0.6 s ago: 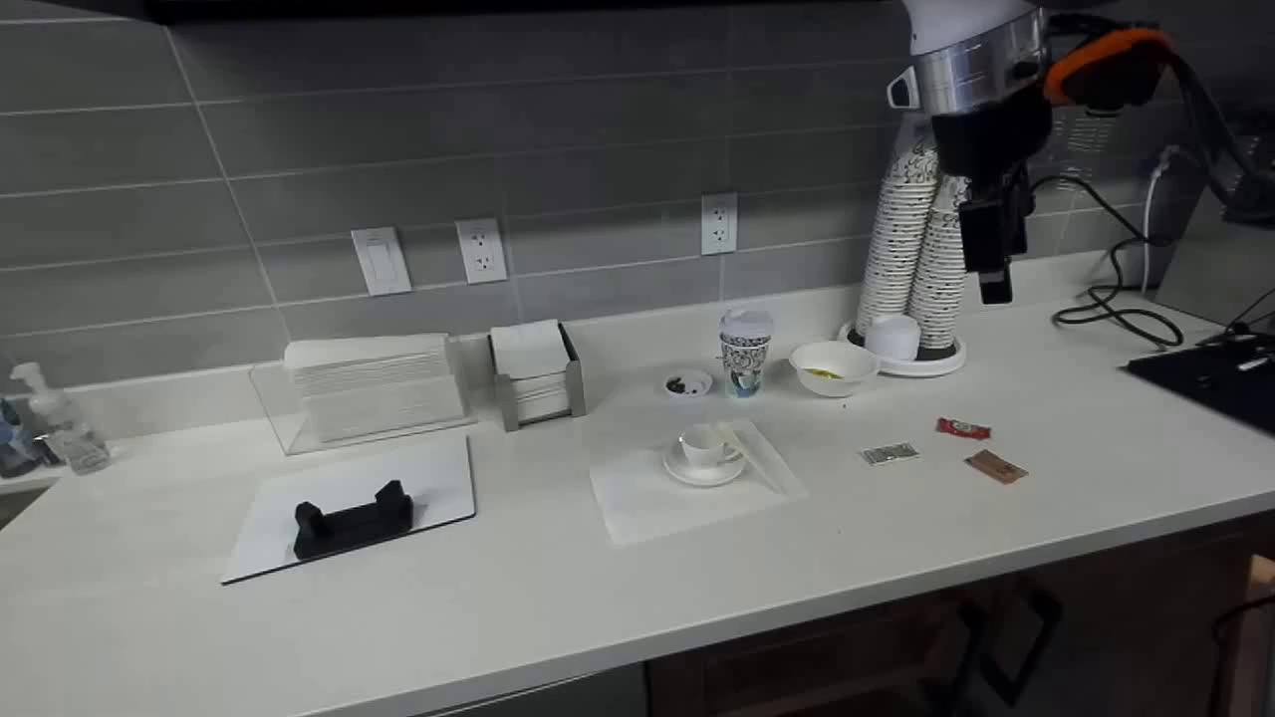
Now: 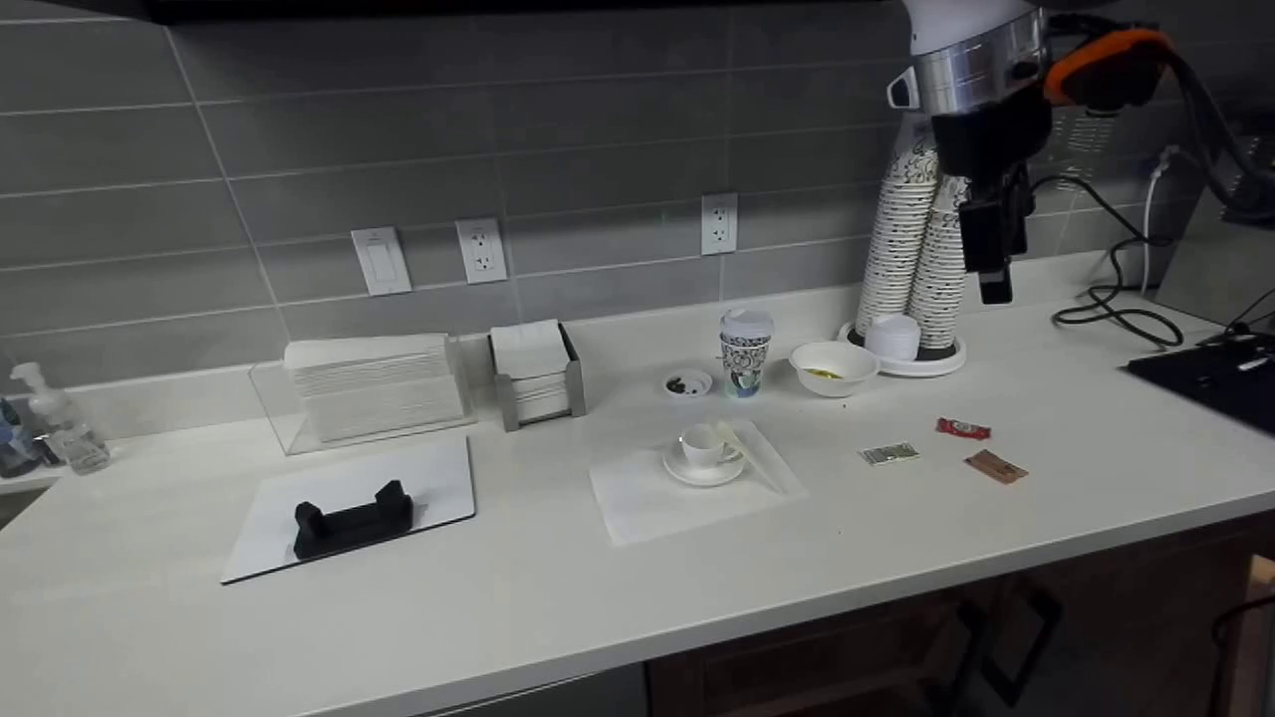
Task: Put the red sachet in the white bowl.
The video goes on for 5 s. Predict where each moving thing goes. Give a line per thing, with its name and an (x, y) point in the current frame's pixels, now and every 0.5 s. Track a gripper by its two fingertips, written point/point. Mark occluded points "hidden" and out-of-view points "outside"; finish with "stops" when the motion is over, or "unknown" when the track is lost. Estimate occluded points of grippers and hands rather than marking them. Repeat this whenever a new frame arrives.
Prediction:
gripper: (1014, 256)/(999, 301) (1013, 256)/(997, 300) (980, 270)/(970, 298) (947, 324)/(935, 341) (941, 354)/(921, 366) (939, 352)/(919, 364) (955, 374)/(932, 387) (956, 387)/(932, 399) (940, 401)/(916, 412) (954, 407)/(925, 420) (969, 417)/(941, 431)

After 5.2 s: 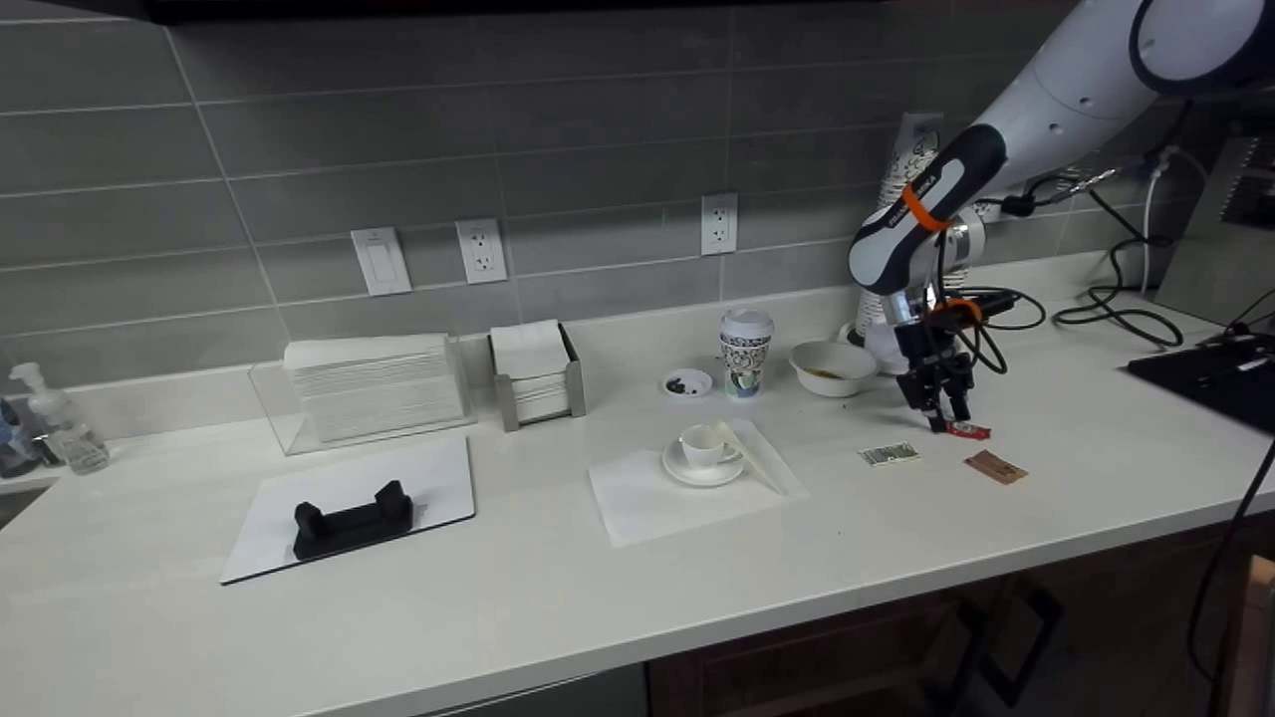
red sachet: (962, 428) (962, 428) (962, 426) (964, 420) (962, 412) (933, 392) (905, 372) (878, 356) (852, 339) (830, 329) hidden
gripper: (964, 419)/(941, 430) (954, 419)/(939, 427) (949, 421)/(941, 425) (946, 422)/(946, 422) (952, 404)/(952, 404) (943, 381)/(943, 381) (893, 361)/(892, 361) (862, 336)/(862, 336) (850, 327)/(850, 327) (833, 318)/(832, 318) (844, 324)/(830, 312)

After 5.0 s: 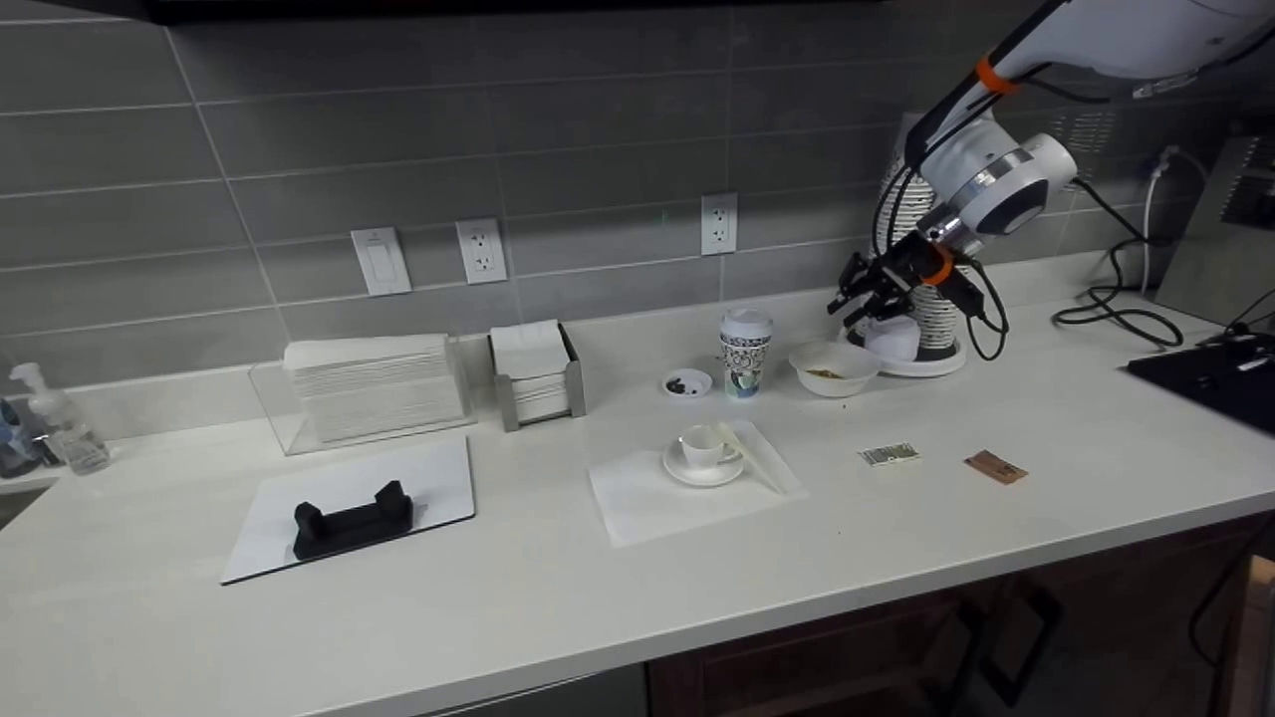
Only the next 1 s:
gripper: (844, 324)/(830, 312) (903, 348)/(866, 330) (958, 344)/(918, 344)

